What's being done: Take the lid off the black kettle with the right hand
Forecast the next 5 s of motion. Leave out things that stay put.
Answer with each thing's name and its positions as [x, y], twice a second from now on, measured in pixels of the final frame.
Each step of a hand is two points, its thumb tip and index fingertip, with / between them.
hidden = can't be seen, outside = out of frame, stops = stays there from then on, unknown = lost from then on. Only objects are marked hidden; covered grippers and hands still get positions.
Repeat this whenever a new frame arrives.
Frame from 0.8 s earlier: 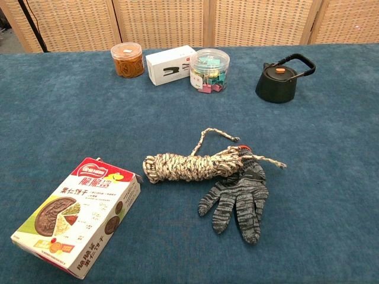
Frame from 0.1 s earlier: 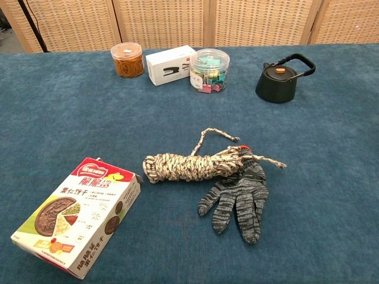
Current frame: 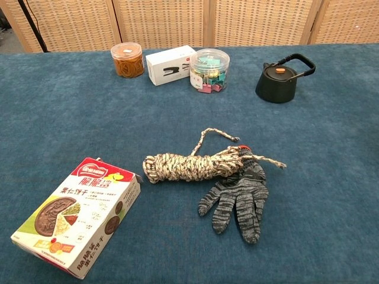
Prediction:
black kettle lid with orange knob: [280, 73] [280, 73] [280, 73] [280, 73] [280, 73] [280, 73] [280, 73] [280, 73] [280, 71] [280, 61] [305, 72]
right robot hand: outside [327, 65]/[310, 41] [293, 62]/[285, 50] [280, 67]/[275, 58] [276, 71]/[272, 64] [274, 75]/[270, 67] [273, 76]/[271, 70] [278, 76]/[276, 69] [278, 73]/[277, 66] [280, 60]/[279, 54] [306, 71]/[302, 64]

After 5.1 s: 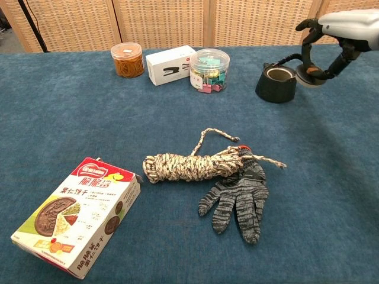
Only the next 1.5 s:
black kettle lid with orange knob: [311, 76] [316, 120] [308, 137] [308, 137]
right robot hand: [312, 74]/[308, 67] [320, 121]/[312, 112] [314, 120]/[294, 86] [378, 85]/[352, 46]

